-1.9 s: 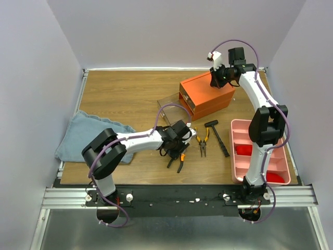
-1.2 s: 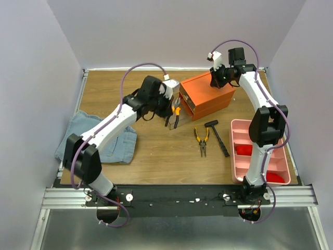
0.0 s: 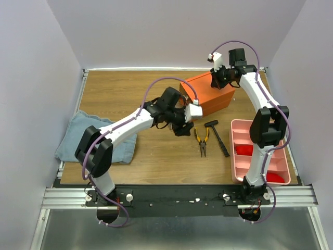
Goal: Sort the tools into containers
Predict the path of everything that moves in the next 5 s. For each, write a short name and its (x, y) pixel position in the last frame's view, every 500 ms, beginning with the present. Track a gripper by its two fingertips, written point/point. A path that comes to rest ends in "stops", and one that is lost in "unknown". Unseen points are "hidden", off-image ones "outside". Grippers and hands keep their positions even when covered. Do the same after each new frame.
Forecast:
orange and black pliers: hidden hidden (174, 112) (174, 112) (174, 112) (174, 112) (174, 112) (174, 112) (174, 112) (181, 109) hidden
yellow needle-nose pliers: (202, 142) (202, 142) (200, 142) (190, 149) (179, 125) (177, 114) (178, 111) (178, 110) (178, 110) (185, 107) hidden
clear plastic drawer: (175, 111) (175, 111) (175, 111) (175, 111) (175, 111) (175, 111) (175, 111) (175, 111) (175, 111) (184, 108) (192, 105)
robot's left gripper: (189, 125)/(190, 135) (198, 138)/(194, 147) (203, 137)/(199, 144) (187, 153)/(187, 153) (182, 127)/(182, 127) (175, 115)/(175, 115) (177, 113)/(177, 113) (170, 103)/(173, 110) (162, 126)/(162, 126) (175, 114)/(175, 114) (188, 109)/(188, 109)

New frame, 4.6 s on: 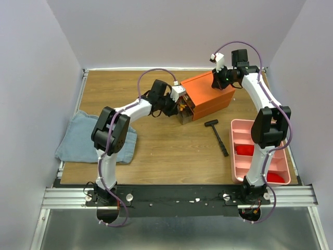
clear plastic drawer: (186, 107) (194, 104) (197, 103) stops
black mallet: (217, 137) (217, 137) (217, 137) (217, 137) (217, 137) (215, 137) (211, 130) (210, 104) (213, 82) (213, 84) (209, 86)
robot's left gripper: (177, 113)/(177, 113) (189, 109)/(189, 109) (179, 110)/(180, 110) (165, 119)/(170, 121) (161, 118)/(166, 120) (159, 117)/(164, 119) (157, 114)/(162, 117) (151, 111)/(157, 113) (142, 109)/(148, 111) (135, 108)/(142, 109) (135, 111)/(142, 112)
robot's right gripper: (213, 88)/(213, 88) (213, 88)/(213, 88) (220, 90)/(220, 90) (216, 139)/(227, 132) (214, 141)/(221, 137) (212, 139)/(217, 136) (215, 139)/(215, 139) (211, 101)/(211, 101) (216, 74)/(216, 74) (214, 84)/(214, 84) (211, 86)/(211, 85)

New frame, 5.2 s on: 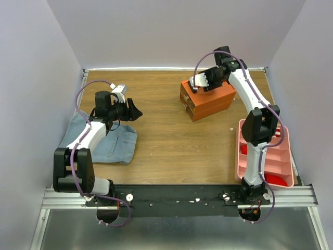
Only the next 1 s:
robot's left gripper: (135, 112)/(142, 113) (132, 106)/(144, 108) (119, 90)/(134, 95)
robot's right gripper: (210, 85)/(207, 76) (216, 81)/(220, 61) (220, 104)/(235, 93)

